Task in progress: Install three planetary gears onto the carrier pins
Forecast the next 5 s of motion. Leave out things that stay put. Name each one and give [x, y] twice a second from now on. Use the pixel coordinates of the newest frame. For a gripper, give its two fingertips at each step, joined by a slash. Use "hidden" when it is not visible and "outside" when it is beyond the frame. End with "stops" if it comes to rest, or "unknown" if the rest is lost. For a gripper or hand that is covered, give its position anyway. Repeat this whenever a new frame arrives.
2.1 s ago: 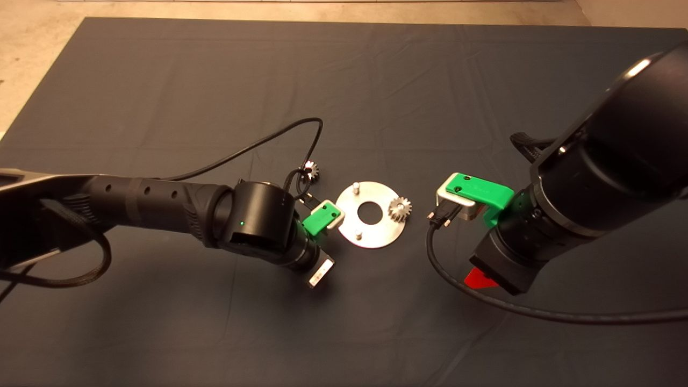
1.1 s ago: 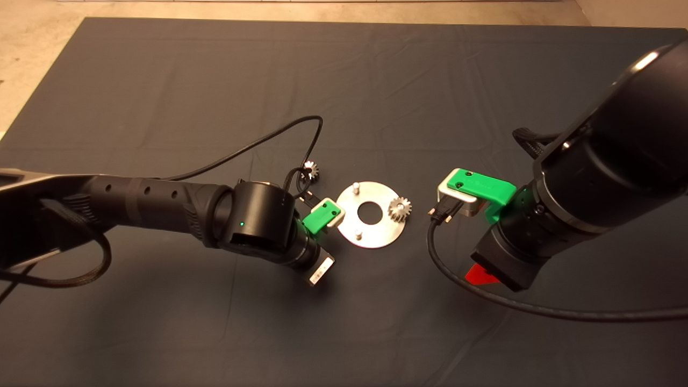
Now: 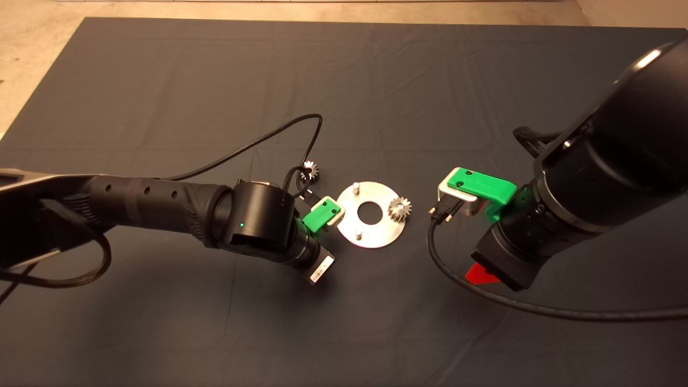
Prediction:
robot's left gripper: [306, 251]/[320, 262] [306, 251]/[320, 262] [306, 251]/[318, 261] [305, 241]/[318, 251] [312, 234]/[324, 244] [329, 229]/[341, 239] [342, 224]/[354, 234] [350, 221]/[363, 232] [352, 215]/[364, 225] stops

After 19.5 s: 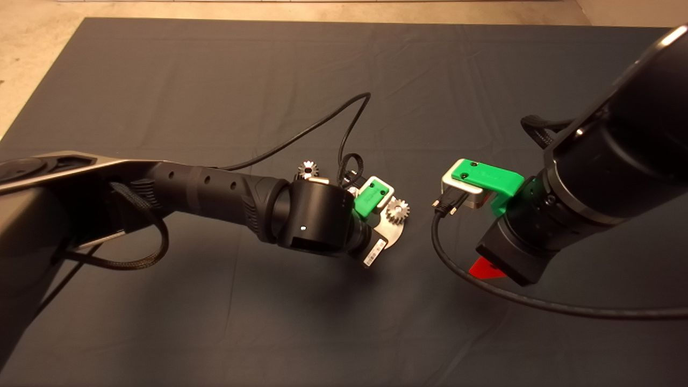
robot's left gripper: [355, 233]/[367, 242] [353, 232]/[369, 243] [351, 232]/[369, 245] [344, 190]/[362, 203] [332, 167]/[350, 179] [311, 154]/[330, 169] [298, 161]/[318, 177] stops
robot's right gripper: [477, 273]/[498, 243] [477, 273]/[498, 243] [477, 273]/[498, 243] [477, 273]/[498, 243] [476, 273]/[498, 244] [478, 273]/[499, 244] [478, 273]/[499, 244] [476, 275]/[498, 245] [476, 277]/[497, 247] [474, 296]/[494, 266] [475, 297]/[494, 267]

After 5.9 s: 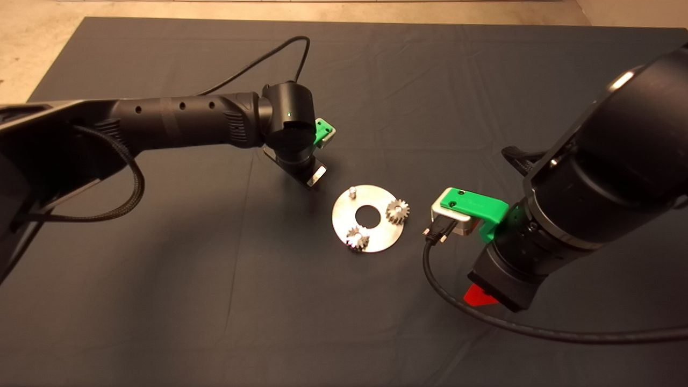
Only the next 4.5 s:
robot's left gripper: [289, 166]/[310, 183] [289, 166]/[311, 182] [290, 167]/[313, 182] [299, 168]/[321, 183] [299, 169]/[321, 184] [300, 168]/[323, 183] stops

